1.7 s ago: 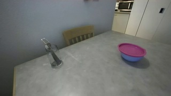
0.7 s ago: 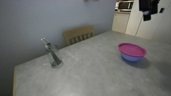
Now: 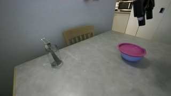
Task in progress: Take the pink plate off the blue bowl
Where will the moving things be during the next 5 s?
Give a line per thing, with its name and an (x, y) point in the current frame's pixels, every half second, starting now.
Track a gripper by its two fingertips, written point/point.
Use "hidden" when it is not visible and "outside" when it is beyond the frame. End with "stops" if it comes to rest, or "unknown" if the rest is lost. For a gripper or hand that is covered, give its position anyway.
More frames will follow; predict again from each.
gripper: (148, 19)/(142, 25) (127, 30)/(119, 34) (125, 37)/(115, 39) (128, 40)/(115, 41) (127, 43)/(113, 43) (125, 45)/(112, 44) (125, 48)/(113, 47) (123, 49)/(116, 48) (120, 49)/(118, 49) (120, 49)/(118, 49) (119, 48)/(118, 47)

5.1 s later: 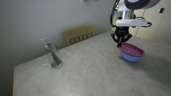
pink plate: (131, 50) (136, 49) (136, 45) (128, 46) (119, 49) (112, 53) (105, 60) (98, 67) (94, 71) (95, 69) (98, 65)
gripper: (120, 47)/(118, 47) (125, 44)/(123, 45) (126, 40)/(124, 41) (116, 41)/(115, 41) (107, 47)/(105, 47) (102, 50)/(101, 50) (95, 49)/(94, 50) (91, 54)/(90, 54) (80, 78)/(78, 79) (83, 71)/(82, 72) (88, 67)/(87, 67)

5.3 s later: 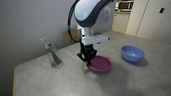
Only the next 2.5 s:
gripper: (89, 66)/(88, 66) (92, 64)/(86, 66) (95, 56)/(83, 59) (100, 45)/(87, 47) (104, 43)/(90, 45) (104, 43)/(90, 45)

